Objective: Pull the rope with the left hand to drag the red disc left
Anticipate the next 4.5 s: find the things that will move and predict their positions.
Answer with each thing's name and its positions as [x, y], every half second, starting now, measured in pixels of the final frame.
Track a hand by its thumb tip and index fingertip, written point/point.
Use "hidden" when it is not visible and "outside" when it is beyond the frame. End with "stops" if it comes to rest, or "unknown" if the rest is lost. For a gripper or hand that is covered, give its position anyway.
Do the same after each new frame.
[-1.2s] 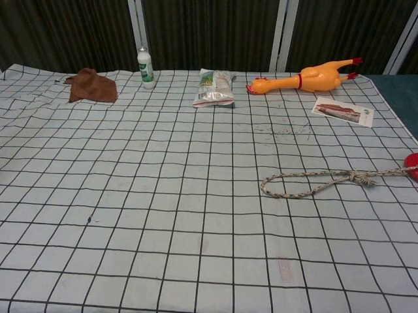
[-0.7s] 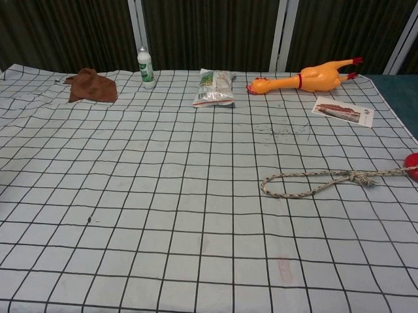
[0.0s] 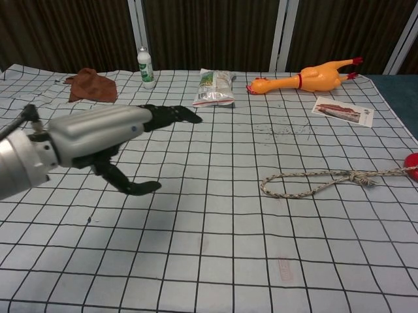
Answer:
red disc: [417, 168] [417, 168] [417, 168] [415, 169] [410, 173] [402, 175] [394, 177] [239, 175] [86, 170] [53, 169]
knotted beige rope: [333, 180] [333, 180] [333, 180] [332, 183] [329, 189] [317, 190] [307, 188] [152, 153] [39, 158] [13, 144]
five-fingered robot hand: [160, 185]/[201, 121] [229, 207]/[271, 158] [235, 211]/[269, 177] [237, 212]/[260, 192] [234, 208]/[245, 199] [225, 205]/[229, 198] [219, 197]/[218, 191] [65, 123]/[63, 117] outside outside

